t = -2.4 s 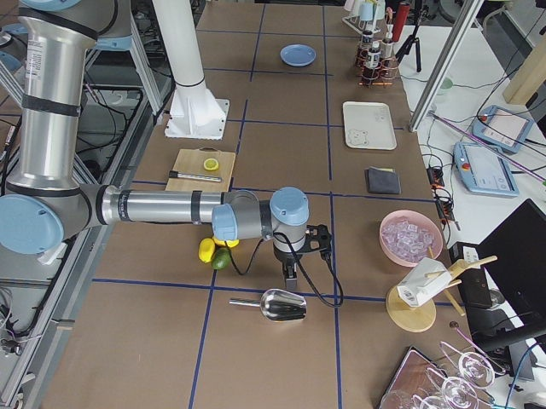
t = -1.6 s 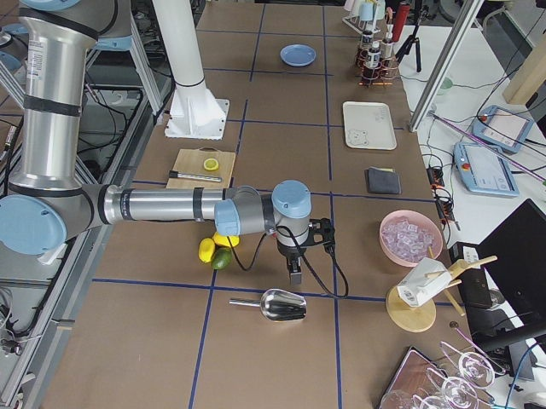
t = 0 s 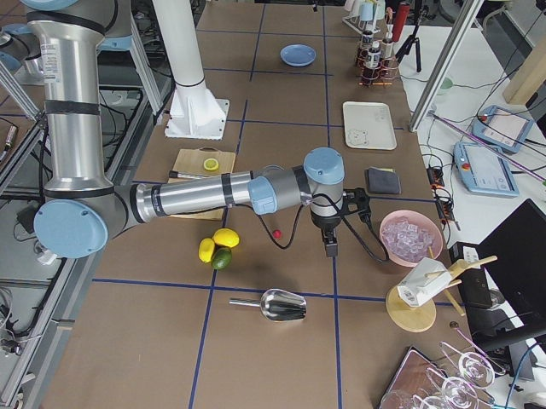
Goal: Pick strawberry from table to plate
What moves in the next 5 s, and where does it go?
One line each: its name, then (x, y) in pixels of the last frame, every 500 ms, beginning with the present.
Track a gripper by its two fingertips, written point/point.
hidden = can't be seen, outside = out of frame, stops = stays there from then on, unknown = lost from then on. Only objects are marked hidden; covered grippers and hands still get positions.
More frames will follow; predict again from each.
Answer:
blue plate: (298, 55) (298, 55) (298, 55) (298, 56) (301, 59) (307, 81) (299, 101) (290, 119) stops
robot's left gripper: (322, 8)/(315, 14) (311, 34)/(308, 37) (302, 46)/(300, 49) (300, 50)/(298, 52) (302, 53)/(302, 53) (310, 72)/(310, 72) (297, 102)/(297, 102) (292, 108)/(292, 108) (298, 98)/(295, 102) (325, 47)/(319, 56) (338, 0)/(333, 11)
robot's right gripper: (325, 226)/(330, 253) (325, 227)/(329, 254) (326, 226)/(329, 253) (326, 226)/(329, 254) (325, 226)/(329, 253) (325, 226)/(328, 253) (325, 226)/(328, 254) (325, 226)/(328, 254) (326, 223)/(330, 250) (324, 191)/(333, 216) (322, 163)/(332, 184)

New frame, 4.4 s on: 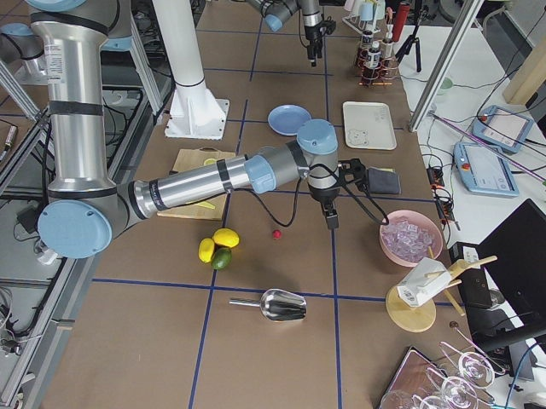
small red strawberry: (276, 233) (276, 233) (276, 233) (276, 233) (276, 233) (276, 233) (276, 233) (276, 233) (297, 183) (299, 156) (294, 136)
robot's left gripper: (318, 60)/(313, 68) (338, 8)/(334, 18) outside outside stops
robot's right gripper: (325, 200)/(332, 226) (323, 166)/(333, 187) (321, 160)/(331, 181) (309, 171)/(317, 192) (290, 196)/(298, 215) (281, 218)/(289, 238) (276, 225)/(282, 241) (275, 228)/(278, 235) (295, 181)/(298, 187) (298, 124)/(299, 130) (291, 118)/(292, 123)

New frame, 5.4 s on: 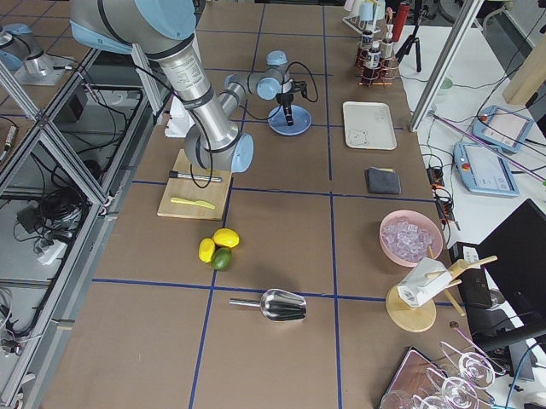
robot's right gripper: (290, 121)/(290, 125) (291, 114)/(292, 124) (305, 111)/(309, 125) (328, 150)/(338, 166) (336, 217)/(351, 237) (309, 262)/(318, 290) (298, 263)/(304, 293) stops

